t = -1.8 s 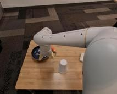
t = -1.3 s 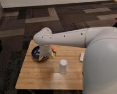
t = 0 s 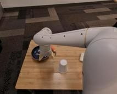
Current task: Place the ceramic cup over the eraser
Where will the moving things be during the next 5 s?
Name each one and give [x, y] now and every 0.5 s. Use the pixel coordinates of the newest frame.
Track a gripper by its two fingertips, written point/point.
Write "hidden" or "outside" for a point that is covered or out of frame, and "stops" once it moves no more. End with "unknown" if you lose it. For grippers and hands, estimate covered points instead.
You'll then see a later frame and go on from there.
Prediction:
robot's right gripper: [41, 62]/[52, 61] [41, 62]/[52, 61] [41, 62]/[52, 61] [41, 62]/[52, 61] [41, 62]/[52, 61] [41, 62]/[53, 61] [44, 61]/[55, 60] [49, 60]/[61, 60] [53, 63]/[65, 63] [54, 64]/[66, 64] [56, 65]/[67, 65]

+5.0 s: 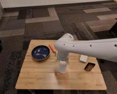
white cup: [63, 67] [63, 67] [63, 67] [63, 66] [64, 63] [67, 60] [69, 58] [72, 58] [80, 57] [89, 57] [93, 58]
robot's right gripper: [56, 65]/[67, 65] [57, 65]/[68, 65] [57, 66]/[66, 66] [62, 64]/[63, 65] [62, 61]/[63, 61] [68, 57]/[69, 57] [68, 57]/[69, 57] [71, 56]/[72, 56] [80, 57]/[81, 57] [88, 55]/[90, 56] [93, 56]/[94, 57]

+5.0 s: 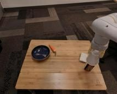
white cup: [93, 58] [93, 59] [93, 60] [93, 61] [93, 62] [93, 63] [92, 64] [91, 65] [90, 65] [89, 66] [88, 67]
robot's right gripper: [93, 56]/[94, 57] [93, 58]/[94, 58] [93, 59]/[94, 59] [93, 60]/[94, 60] [93, 61]/[94, 62] [93, 62]/[94, 62] [93, 62]/[94, 63] [91, 63]/[92, 63] [90, 64]/[91, 64] [89, 65]/[90, 65] [89, 65]/[90, 66]

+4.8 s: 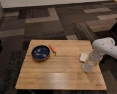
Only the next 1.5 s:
robot's right gripper: [88, 65]/[89, 65] [88, 66]/[90, 66] [83, 64]/[95, 68] [83, 64]/[97, 68]

